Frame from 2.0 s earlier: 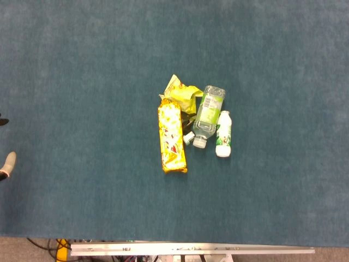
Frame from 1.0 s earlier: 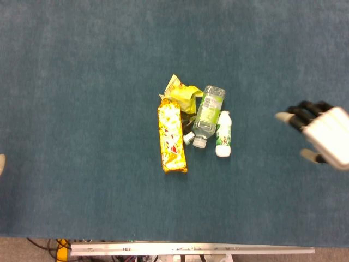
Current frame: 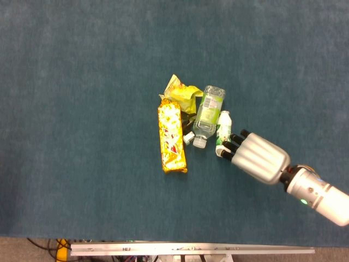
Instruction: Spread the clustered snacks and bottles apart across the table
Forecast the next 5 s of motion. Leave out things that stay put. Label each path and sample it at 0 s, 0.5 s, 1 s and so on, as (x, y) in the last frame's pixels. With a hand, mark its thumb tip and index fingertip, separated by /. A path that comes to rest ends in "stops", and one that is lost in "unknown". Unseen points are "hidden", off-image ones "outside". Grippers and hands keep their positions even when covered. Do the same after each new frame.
small white drink bottle: (224, 134) (223, 134) (224, 133) (238, 129) (239, 129) (238, 129) (244, 128) (251, 124) (260, 108) (262, 97) (256, 95)
right robot hand: (246, 165)/(219, 153) (238, 161)/(210, 151) (234, 158)/(208, 148) (258, 156)/(233, 143) (256, 150)/(230, 136) (248, 149)/(222, 140) (247, 143)/(222, 135) (252, 138)/(232, 131) (263, 121)/(245, 111) (271, 108)/(250, 91) (261, 110)/(235, 87)

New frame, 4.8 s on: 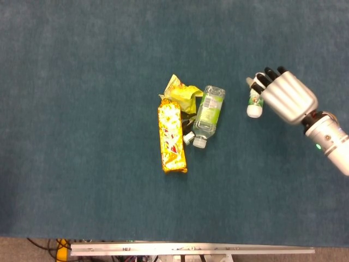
clear bottle with green label: (209, 115) (209, 115) (209, 115) (209, 115) (211, 116) (214, 116) (224, 107) (259, 101) (285, 113) (298, 122) (300, 116)
right robot hand: (274, 105)/(248, 80) (243, 118)/(215, 97) (220, 128)/(192, 110) (212, 131)/(186, 114) (211, 130)/(189, 117) (213, 128)/(193, 118) (225, 120)/(204, 106) (261, 115)/(239, 97) (286, 126)/(264, 108) (298, 134)/(275, 116) (298, 130)/(269, 102)

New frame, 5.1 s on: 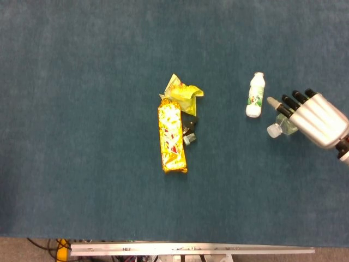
long gold biscuit pack: (172, 136) (172, 136) (172, 136) (172, 136) (172, 136) (172, 136) (172, 136) (172, 136) (173, 136) (168, 139) (148, 139)
left robot hand: outside (10, 164)/(7, 131) (71, 162)/(84, 132) (108, 175)/(133, 153) (132, 172)/(164, 151) (145, 171)/(180, 153) (154, 170)/(192, 155) (152, 168)/(189, 153) (152, 169)/(188, 154) (154, 169)/(178, 157) (138, 169)/(161, 155)
right robot hand: (298, 129)/(268, 99) (294, 132)/(263, 96) (332, 131)/(309, 90) (338, 131)/(317, 87) (339, 132)/(320, 87) (340, 131)/(322, 86) (343, 130)/(326, 86) (345, 130)/(328, 85) (346, 130)/(330, 85) (344, 130)/(329, 84) (340, 129)/(325, 83)

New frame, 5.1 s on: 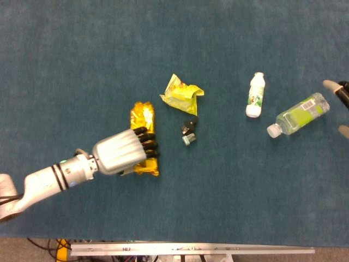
long gold biscuit pack: (145, 139) (118, 142) (105, 145) stops
crumpled yellow snack bag: (182, 96) (182, 96) (182, 96) (182, 96) (182, 96) (182, 96) (182, 96) (181, 97) (179, 102) (166, 105) (141, 102)
left robot hand: (134, 169)/(158, 154) (111, 172)/(137, 155) (98, 175)/(133, 152) (97, 144)/(128, 114) (127, 129)/(155, 95) (151, 121)/(180, 87) (162, 113)/(189, 80) (169, 111)/(193, 82) (174, 115)/(191, 93) (165, 114)/(177, 97) (139, 110)/(150, 92)
right robot hand: (340, 128)/(324, 82) (334, 129)/(317, 84) (332, 130)/(315, 85) (333, 132)/(316, 87) (329, 134)/(312, 90) (328, 134)/(311, 90) (326, 132)/(309, 88) (327, 131)/(310, 86) (330, 129)/(314, 84) stops

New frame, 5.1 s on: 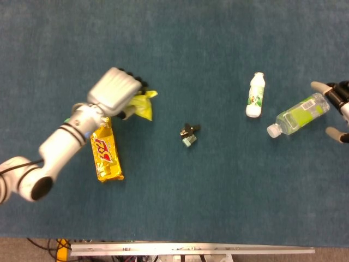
crumpled yellow snack bag: (136, 102) (98, 118) (94, 119) stops
left robot hand: (134, 109)/(145, 91) (96, 126)/(106, 108) (83, 126)/(103, 86) (57, 122)/(70, 76) (41, 134)/(54, 86) (33, 146)/(45, 96) (32, 147)/(43, 98) (30, 148)/(40, 99) (28, 150)/(38, 100) (29, 151)/(40, 102) (29, 153)/(39, 104)
right robot hand: (327, 130)/(312, 84) (324, 132)/(309, 87) (321, 134)/(304, 90) (278, 142)/(250, 103) (238, 151)/(203, 118) (205, 157)/(171, 134) (197, 153)/(170, 140) (196, 152)/(172, 138) (195, 150)/(174, 137) (192, 147)/(172, 132) (189, 147)/(168, 134)

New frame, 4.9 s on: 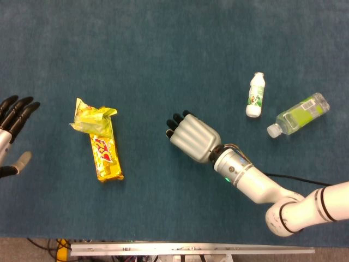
left robot hand: (29, 153)/(39, 104) (28, 155)/(38, 106) (27, 157)/(37, 108) (28, 158)/(38, 109) (32, 159)/(43, 110) (33, 160)/(45, 112) (34, 160)/(46, 112) (30, 164)/(42, 115) (26, 164)/(36, 115) stops
right robot hand: (189, 147)/(167, 134) (189, 147)/(170, 136) (188, 146)/(173, 138) (192, 151)/(178, 143) (204, 163)/(189, 156) (208, 168)/(190, 159) (207, 157)/(182, 139) (196, 138)/(176, 117) (189, 138)/(170, 122) (189, 138)/(174, 126) (189, 137)/(176, 128)

